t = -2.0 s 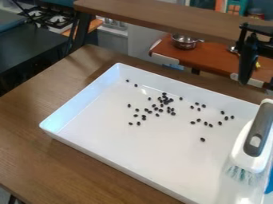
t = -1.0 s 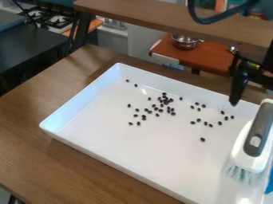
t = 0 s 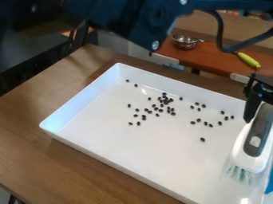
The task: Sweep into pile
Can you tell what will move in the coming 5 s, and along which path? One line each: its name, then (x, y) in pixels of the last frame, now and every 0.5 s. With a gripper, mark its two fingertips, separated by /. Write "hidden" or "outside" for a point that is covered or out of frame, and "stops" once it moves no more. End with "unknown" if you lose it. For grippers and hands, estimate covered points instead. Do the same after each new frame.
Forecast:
white scrub brush with gray handle: (253, 144) (254, 144) (254, 144) (246, 143) (233, 139) (220, 133) (198, 124) (176, 116) (155, 107) (136, 102) (129, 102)
black beans: (171, 109) (171, 109) (171, 109) (171, 109) (171, 109) (171, 109) (168, 108) (163, 106) (155, 103) (145, 100) (140, 100)
black robot gripper: (247, 122)/(271, 134) (248, 127)/(271, 138) (247, 131)/(270, 141) (237, 130)/(261, 139) (224, 125)/(248, 134) (210, 119)/(233, 128) (187, 108)/(209, 116) (165, 100)/(185, 108) (144, 93)/(163, 101) (124, 87)/(141, 96) (116, 87)/(132, 96)

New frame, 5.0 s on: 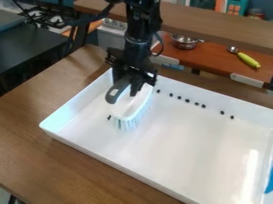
white scrub brush with gray handle: (129, 102) (176, 105) (227, 123) (239, 129) (237, 128) (230, 124) (220, 121) (205, 116) (183, 105) (172, 99) (186, 91)
black robot gripper: (116, 87)/(132, 96) (158, 87)/(177, 95) (209, 103)/(231, 112) (224, 111)/(247, 119) (222, 111)/(244, 119) (211, 109)/(234, 117) (187, 106)/(207, 113) (169, 106)/(188, 113) (150, 96)/(167, 102) (138, 88)/(155, 94) (152, 77)/(170, 85)

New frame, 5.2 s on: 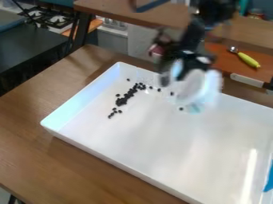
white scrub brush with gray handle: (194, 87) (213, 102) (212, 111) (208, 117) (198, 116) (187, 114) (175, 109) (163, 104) (151, 99) (131, 93) (131, 96)
black beans: (137, 98) (137, 98) (137, 98) (137, 98) (137, 98) (136, 97) (134, 97) (132, 96) (128, 95) (124, 94) (123, 94)
black robot gripper: (161, 73)/(178, 80) (184, 76)/(199, 92) (190, 82)/(204, 100) (189, 85)/(203, 104) (182, 85)/(196, 104) (173, 84)/(187, 103) (160, 79)/(172, 98) (146, 75)/(157, 93) (131, 70)/(142, 89) (110, 65)/(122, 82) (109, 69)/(120, 85)

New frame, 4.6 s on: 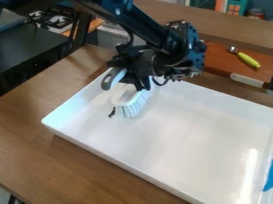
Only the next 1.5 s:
white scrub brush with gray handle: (128, 92) (132, 97) (181, 115) (219, 137)
black robot gripper: (107, 64)/(119, 82) (109, 70)/(121, 86) (154, 84)/(165, 103) (193, 99)/(207, 120)

